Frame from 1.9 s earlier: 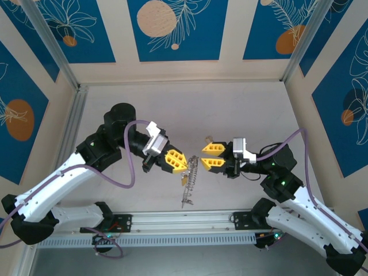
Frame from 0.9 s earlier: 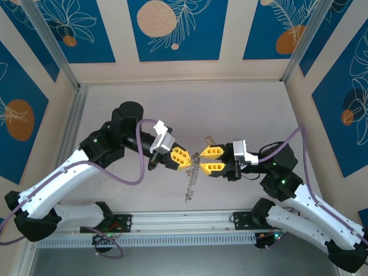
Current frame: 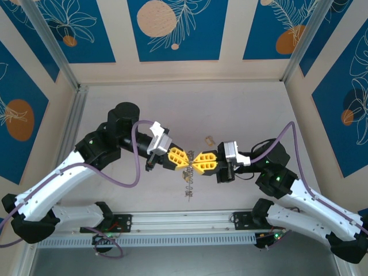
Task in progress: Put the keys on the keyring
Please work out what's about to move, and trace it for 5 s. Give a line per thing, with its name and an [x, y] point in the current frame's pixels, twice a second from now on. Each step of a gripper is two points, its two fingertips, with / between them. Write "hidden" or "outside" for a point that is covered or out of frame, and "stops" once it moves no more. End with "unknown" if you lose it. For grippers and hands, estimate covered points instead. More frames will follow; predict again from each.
large metal keyring holder: [190, 172] [187, 172] [188, 173] [189, 171] [193, 167] [203, 164] [209, 164] [207, 178] [202, 181] stops
key with red tag: [189, 195] [187, 197] [188, 197] [189, 195] [193, 190] [201, 181] [214, 176] [226, 186] stops
key with yellow head: [186, 175] [185, 170] [186, 171] [186, 173] [192, 166] [201, 162] [200, 164] [188, 176] [184, 180] stops
robot's left gripper: [188, 164]/[188, 164] [186, 163]/[186, 164] [186, 164]/[186, 164] [187, 163]/[187, 163] [192, 157]/[192, 157] [207, 151]/[207, 151] [200, 155]/[200, 156] [188, 171]/[188, 171] [180, 172]/[182, 174] [182, 163]/[185, 167] [180, 153]/[188, 163]
robot's right gripper: [192, 164]/[192, 163] [189, 162]/[189, 162] [189, 162]/[189, 162] [190, 160]/[190, 160] [193, 154]/[193, 152] [204, 146]/[212, 134] [224, 131]/[238, 127] [223, 129]/[235, 129] [218, 131]/[229, 132] [216, 147]/[226, 148] [213, 162]/[222, 162]

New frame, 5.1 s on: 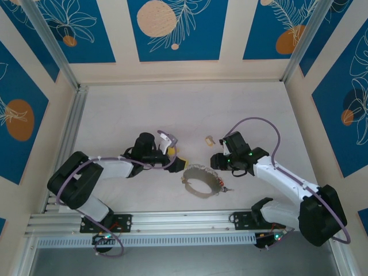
robot's left gripper: [179, 151]/[188, 161] [177, 150]/[186, 161] [175, 150]/[184, 161] [175, 149]/[184, 161] [175, 148]/[183, 159] [173, 146]/[182, 156] [172, 146]/[181, 157] [172, 145]/[180, 156] [172, 146]/[180, 157] [174, 149]/[182, 159] [194, 170]/[199, 175]
robot's right gripper: [213, 163]/[221, 163] [216, 170]/[223, 170] [217, 173]/[224, 174] [211, 168]/[218, 169] [206, 169]/[215, 169] [205, 170]/[215, 170] [204, 175]/[213, 175] [205, 179]/[213, 179] [207, 179]/[215, 178] [206, 174]/[215, 174] [217, 159]/[225, 162]

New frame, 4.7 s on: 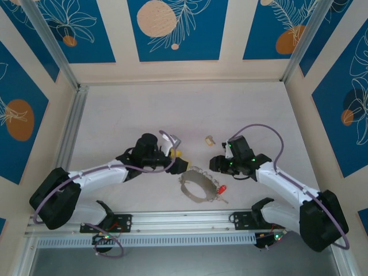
large metal keyring holder: [199, 185] [199, 185] [199, 185] [199, 185] [199, 185] [199, 185] [200, 186] [202, 185] [195, 184] [188, 181] [185, 181]
key with red tag: [222, 192] [222, 192] [222, 192] [222, 192] [222, 192] [222, 192] [223, 193] [217, 201] [203, 205] [186, 205] [184, 205]
robot's left gripper: [182, 155]/[190, 163] [203, 176]/[208, 179] [209, 173]/[215, 176] [208, 177]/[213, 180] [209, 178]/[213, 181] [210, 179]/[213, 180] [212, 180]/[212, 180] [211, 177]/[211, 177] [195, 171]/[195, 171] [185, 174]/[185, 174] [182, 175]/[182, 175]
robot's right gripper: [211, 166]/[219, 167] [223, 153]/[231, 157] [228, 149]/[237, 154] [228, 149]/[237, 153] [228, 149]/[238, 153] [228, 149]/[238, 153] [229, 148]/[238, 152] [229, 148]/[238, 151] [217, 153]/[222, 150] [197, 170]/[198, 164] [190, 177]/[190, 172]

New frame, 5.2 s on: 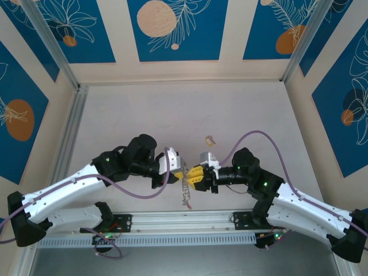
large metal keyring holder: [185, 182] [184, 183] [183, 184] [184, 182] [186, 178] [187, 175] [185, 176] [183, 174] [180, 171] [176, 169] [172, 166]
key with red tag: [188, 205] [187, 206] [186, 207] [187, 206] [190, 204] [190, 203] [181, 204] [181, 203] [181, 198] [181, 193] [181, 184]
key with yellow head: [186, 181] [185, 183] [183, 184] [184, 182] [186, 178] [187, 175] [185, 175] [182, 174] [177, 171] [172, 168] [166, 166]
robot's left gripper: [182, 176]/[182, 176] [181, 178]/[181, 178] [180, 178]/[180, 179] [180, 179]/[180, 179] [180, 174]/[180, 180] [178, 166]/[178, 175] [181, 164]/[182, 169] [184, 165]/[184, 168] [184, 166]/[184, 166] [175, 160]/[176, 161] [166, 159]/[166, 159]
robot's right gripper: [187, 181]/[187, 176] [184, 182]/[185, 178] [185, 181]/[186, 174] [181, 180]/[182, 177] [182, 177]/[182, 177] [187, 169]/[187, 169] [186, 169]/[186, 169] [186, 168]/[186, 168] [185, 170]/[186, 161] [206, 148]/[216, 138] [206, 137]/[217, 137]

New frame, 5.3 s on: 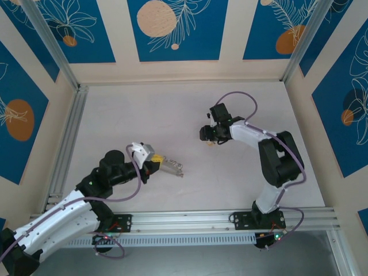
key with yellow tag: [210, 141] [210, 141] [210, 141] [210, 142] [209, 144] [206, 147] [197, 153] [192, 165] [191, 170] [194, 171] [194, 171]
key with red tag: [181, 174] [174, 187] [163, 190] [168, 188] [174, 185] [175, 185] [169, 186] [171, 185] [174, 183] stops
key with yellow head: [160, 165] [160, 173] [167, 167] [164, 167] [161, 167] [160, 165] [161, 163] [158, 164] stops
robot's right gripper: [203, 136]/[212, 136] [205, 134]/[213, 133] [204, 137]/[210, 136] [206, 137]/[210, 137] [208, 137]/[209, 137] [206, 137]/[206, 137] [198, 154]/[198, 154] [190, 165]/[191, 164] [189, 168]/[193, 166] stops

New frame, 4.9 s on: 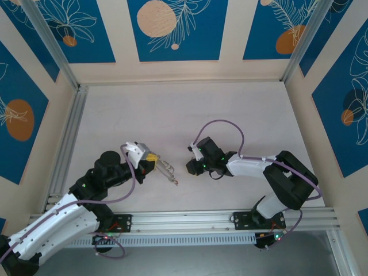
large metal keyring holder: [163, 166] [160, 165] [160, 165] [162, 165] [165, 165] [173, 168] [169, 173] [168, 175] [169, 177] stops
key with yellow tag: [194, 171] [193, 171] [192, 171] [191, 168] [191, 163] [194, 162] [193, 165] [187, 169] [181, 173] [178, 176] [176, 177]
key with red tag: [175, 182] [171, 185] [170, 185] [171, 185] [175, 184] [178, 194] [163, 198] [169, 200] [177, 202] [173, 205] [162, 206]
key with yellow head: [157, 166] [156, 165] [156, 165] [158, 165] [161, 165] [169, 173] [176, 172] [170, 173] [167, 175] [170, 176] [171, 177]
robot's left gripper: [157, 157]/[157, 158] [156, 157]/[156, 157] [156, 157]/[156, 157] [156, 157]/[156, 157] [159, 157]/[159, 157] [171, 157]/[171, 158] [168, 164]/[168, 164] [161, 169]/[161, 169] [165, 169]/[165, 169] stops
robot's right gripper: [188, 167]/[192, 165] [189, 168]/[192, 166] [189, 167]/[191, 166] [190, 166]/[191, 166] [191, 159]/[191, 159] [195, 155]/[195, 155] [192, 159]/[192, 159] [188, 166]/[188, 166] [184, 171]/[184, 171] [176, 172]/[176, 172] [173, 173]/[173, 173]

